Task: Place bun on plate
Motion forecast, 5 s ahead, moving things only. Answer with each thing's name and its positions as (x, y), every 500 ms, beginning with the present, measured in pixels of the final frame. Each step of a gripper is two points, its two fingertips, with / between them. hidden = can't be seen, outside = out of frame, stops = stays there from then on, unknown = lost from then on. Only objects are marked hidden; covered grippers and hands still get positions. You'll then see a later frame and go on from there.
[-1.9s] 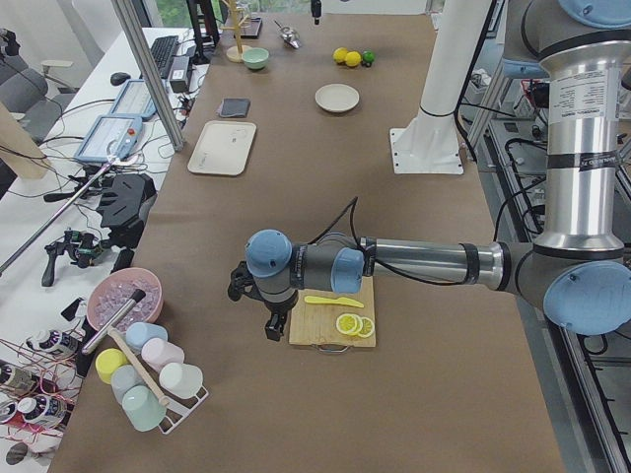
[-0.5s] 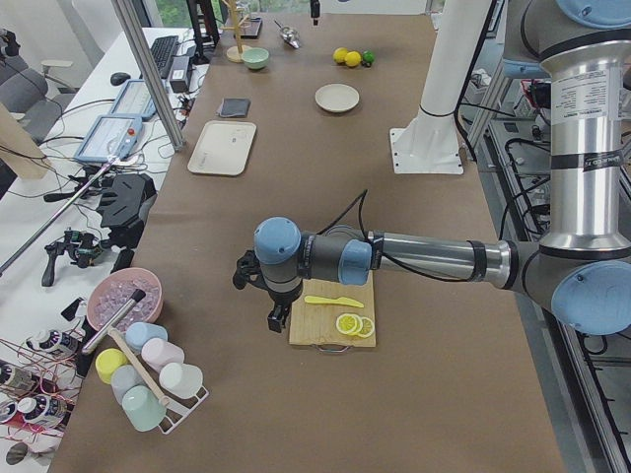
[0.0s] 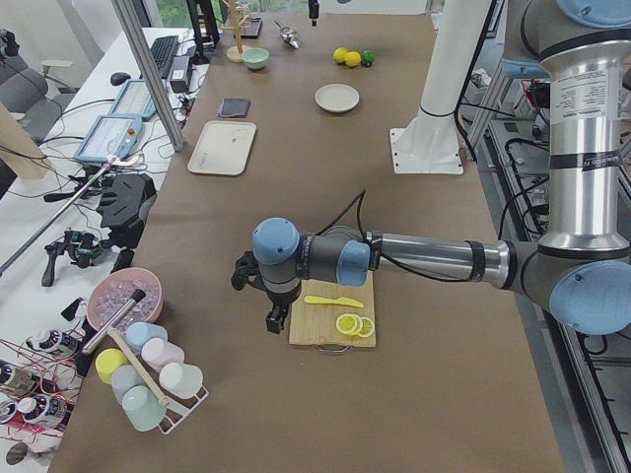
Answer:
round cream plate: (337, 98) (337, 98) (337, 98) (337, 98) (335, 100) (330, 104) (326, 109) (322, 121) (318, 137) (317, 141) (316, 143)
robot's left gripper: (281, 327)/(294, 295) (283, 327)/(295, 295) (287, 316)/(297, 285) (295, 317)/(303, 286) (296, 314)/(304, 284) (297, 313)/(303, 282) (302, 291)/(302, 262) (316, 270)/(313, 244) (323, 272)/(319, 248) (329, 277)/(326, 255) (334, 277)/(332, 263)
robot's right gripper: (313, 25)/(310, 18) (312, 31)/(308, 25) (315, 53)/(313, 48) (319, 79)/(319, 75) (326, 89)/(325, 86) (327, 89)/(327, 89) (323, 95)/(323, 95) (320, 114)/(320, 113) (317, 124)/(317, 124) (315, 128)/(316, 128) (315, 130)/(315, 129)

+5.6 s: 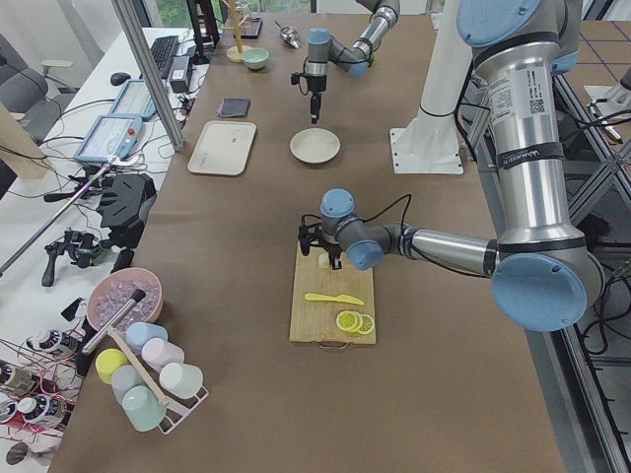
small pale bun: (325, 260) (310, 186) (314, 156) (317, 145) (319, 147) hidden hidden hidden (319, 148) stops
robot's left gripper: (331, 252)/(330, 248) (316, 194)/(315, 190) (320, 152)/(320, 149) (322, 150)/(322, 147) (324, 152)/(323, 147) (324, 151)/(323, 141) (313, 158)/(313, 142) (284, 211)/(292, 192) (265, 303)/(282, 275) (286, 352)/(301, 318) (289, 354)/(302, 320)
robot's right gripper: (306, 111)/(310, 107) (297, 86)/(301, 82) (300, 73)/(301, 67) (304, 63)/(304, 57) (305, 62)/(305, 56) (305, 61)/(305, 55) (301, 49)/(301, 43) (301, 32)/(298, 26) (304, 23)/(300, 16) (306, 17)/(303, 11) (306, 14)/(302, 8)

